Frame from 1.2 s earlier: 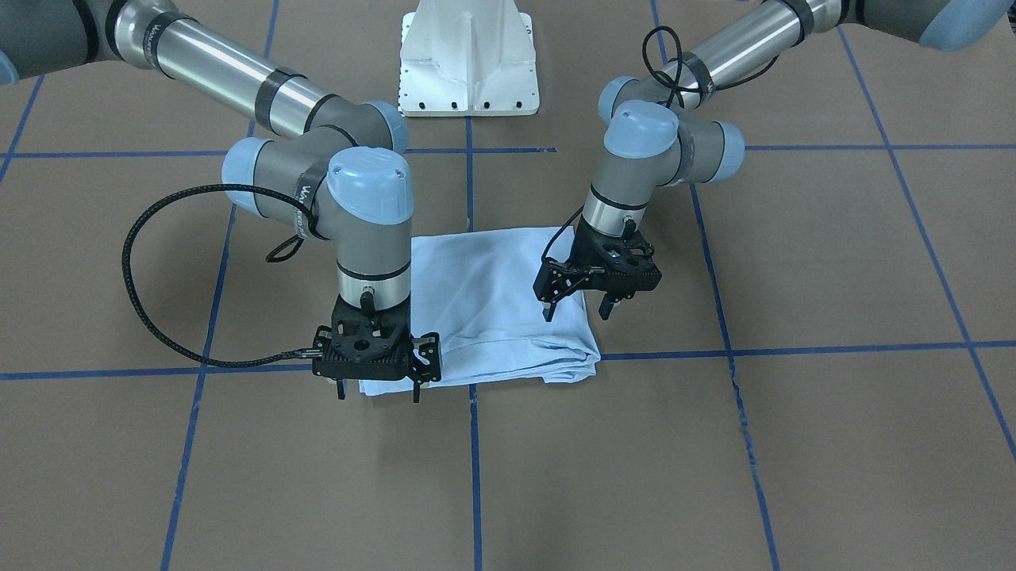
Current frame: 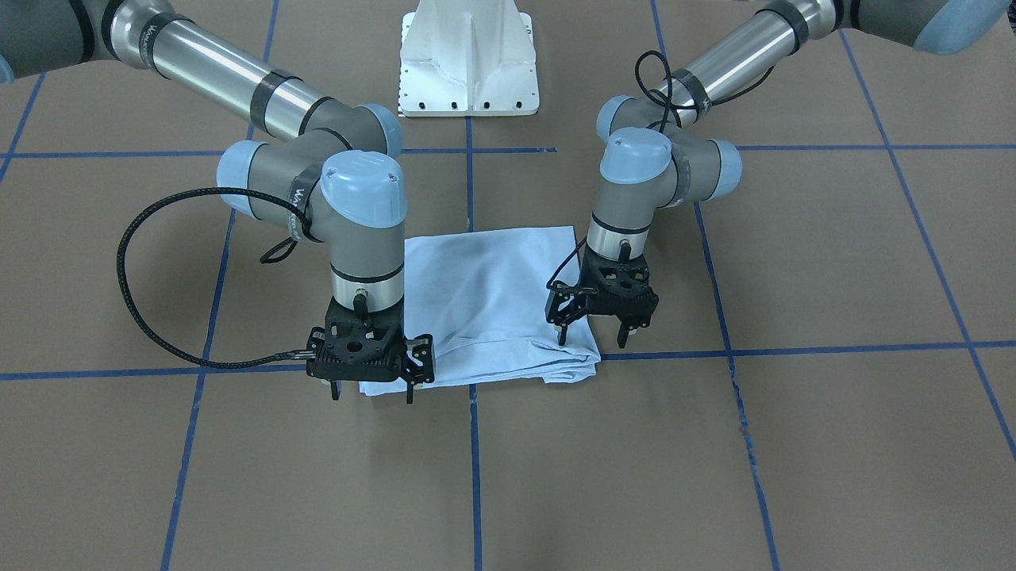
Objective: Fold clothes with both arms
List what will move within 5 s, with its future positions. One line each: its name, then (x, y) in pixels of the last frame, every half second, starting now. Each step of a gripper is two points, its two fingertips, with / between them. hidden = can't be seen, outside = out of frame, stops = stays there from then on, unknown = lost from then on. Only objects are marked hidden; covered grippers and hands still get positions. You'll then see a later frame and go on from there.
robot's left gripper: (618, 346)/(563, 343) (621, 353)/(566, 351) (646, 381)/(590, 383) (655, 388)/(597, 390) (665, 338)/(604, 333) (809, 263)/(734, 253) (999, 219)/(921, 204) outside outside stops
robot's right gripper: (407, 399)/(340, 396) (406, 400)/(339, 396) (403, 401)/(336, 397) (403, 400)/(336, 397) (329, 395)/(259, 394) (60, 376)/outside outside outside outside outside outside

